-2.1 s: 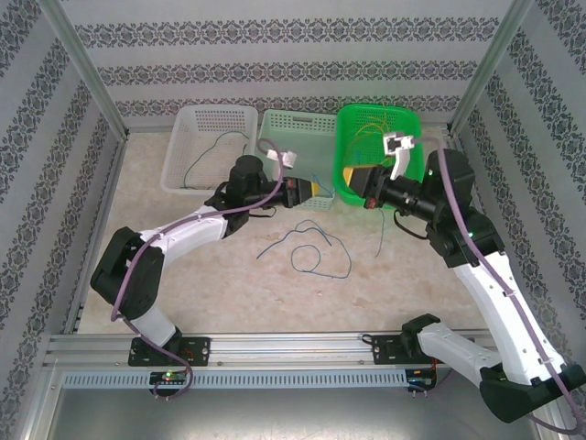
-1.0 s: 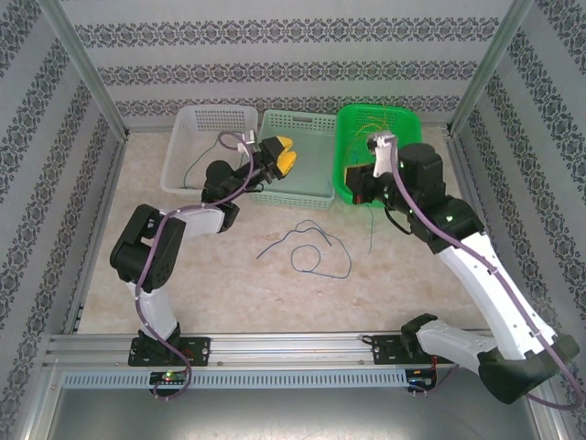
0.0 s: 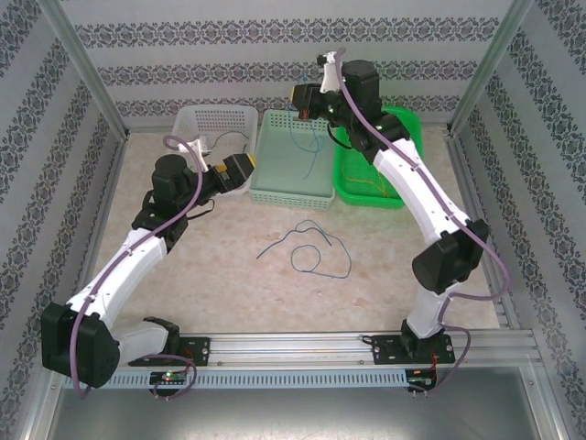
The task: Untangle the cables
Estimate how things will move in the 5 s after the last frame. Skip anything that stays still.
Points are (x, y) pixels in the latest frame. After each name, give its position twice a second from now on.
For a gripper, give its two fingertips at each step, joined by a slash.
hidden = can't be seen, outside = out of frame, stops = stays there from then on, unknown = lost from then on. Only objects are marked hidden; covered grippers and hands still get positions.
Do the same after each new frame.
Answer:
long light blue cable: (305, 131) (299, 147) (294, 164) stops
robot's left gripper: (234, 166)/(253, 158) (222, 171)/(243, 164) (221, 179)/(243, 172) (224, 199)/(247, 190) (249, 225)/(274, 222) (257, 224)/(281, 223) (257, 224)/(281, 223) (281, 228)/(301, 231) (295, 249)/(310, 255) (296, 256)/(310, 262) (292, 251)/(306, 257)
robot's right gripper: (292, 89)/(293, 89) (285, 124)/(295, 126) (284, 142)/(307, 149) (319, 211)/(343, 211) (341, 253)/(358, 256) (345, 271)/(358, 273) (353, 271)/(353, 271) (352, 254)/(352, 254) (352, 243)/(353, 243) (351, 233)/(351, 234) (352, 230)/(352, 230)

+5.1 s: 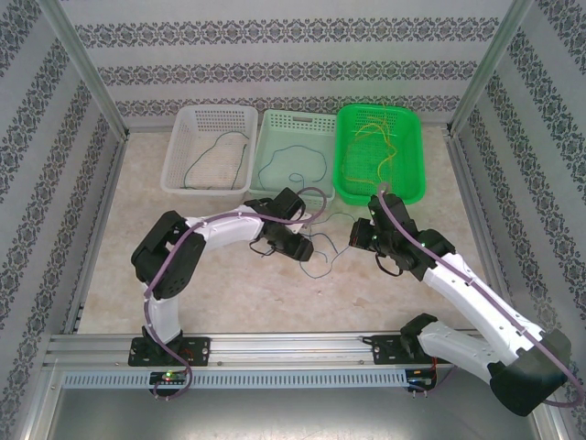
long light blue cable: (328, 246) (327, 245) (327, 244) (315, 211) (293, 159) (299, 126) (301, 106) (293, 103) (288, 106) (282, 107) (277, 108)
robot's left gripper: (294, 251)/(308, 257) (301, 255)/(308, 258) (302, 258)/(302, 258) (292, 206)/(293, 206) (278, 117)/(279, 117) (281, 50)/(281, 50) (270, 19)/(270, 19) outside (259, 6)/(259, 6) outside outside
robot's right gripper: (352, 230)/(352, 230) (352, 228)/(352, 228) (355, 229)/(355, 229) (359, 244)/(359, 245) (344, 235)/(363, 243) (342, 234)/(362, 241) (340, 230)/(360, 238) stops

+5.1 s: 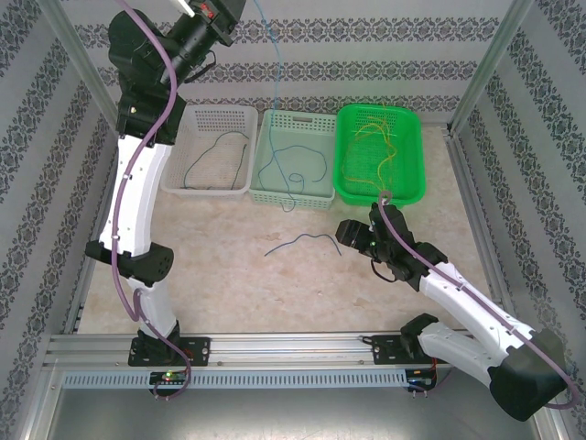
long light blue cable: (276, 108) (287, 95) (297, 105) (300, 161) (298, 168) stops
robot's left gripper: outside outside (280, 48)/(280, 48) (281, 114)/(282, 114) (264, 136)/(292, 135) (245, 141)/(274, 140) (210, 169)/(239, 162) (200, 183)/(227, 172) (196, 186)/(222, 173) stops
robot's right gripper: (338, 229)/(358, 237) (340, 228)/(360, 235) (340, 228)/(360, 236) (339, 235)/(357, 240) (318, 240)/(336, 239) (311, 241)/(334, 233) (306, 252)/(326, 229) (305, 249)/(323, 225) (302, 249)/(316, 231) (302, 249)/(313, 234) (302, 249)/(303, 246)

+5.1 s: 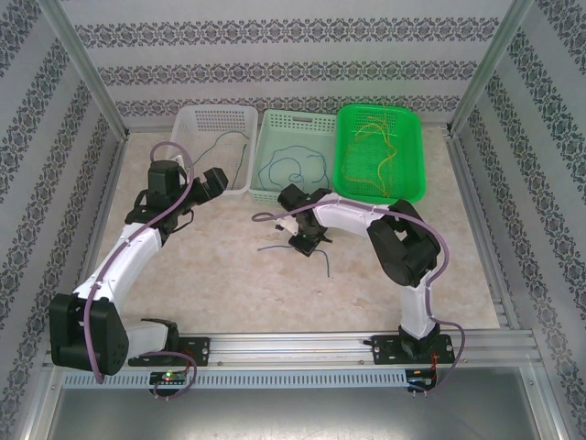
short dark blue cable: (301, 253) (294, 233) (295, 187) (301, 176) (304, 170) stops
robot's left gripper: (196, 189)/(222, 176) (196, 189)/(221, 176) (196, 187)/(220, 174) (197, 189)/(221, 176) (197, 190)/(221, 177) (190, 190)/(217, 179) (173, 196)/(205, 191) (166, 207)/(199, 204) (175, 207)/(206, 207) stops
robot's right gripper: (302, 248)/(303, 247) (297, 230)/(297, 229) (298, 190)/(299, 190) (302, 155)/(303, 156) (296, 149)/(312, 160) (327, 158)/(357, 157) (380, 185)/(413, 186) (383, 190)/(416, 193) stops

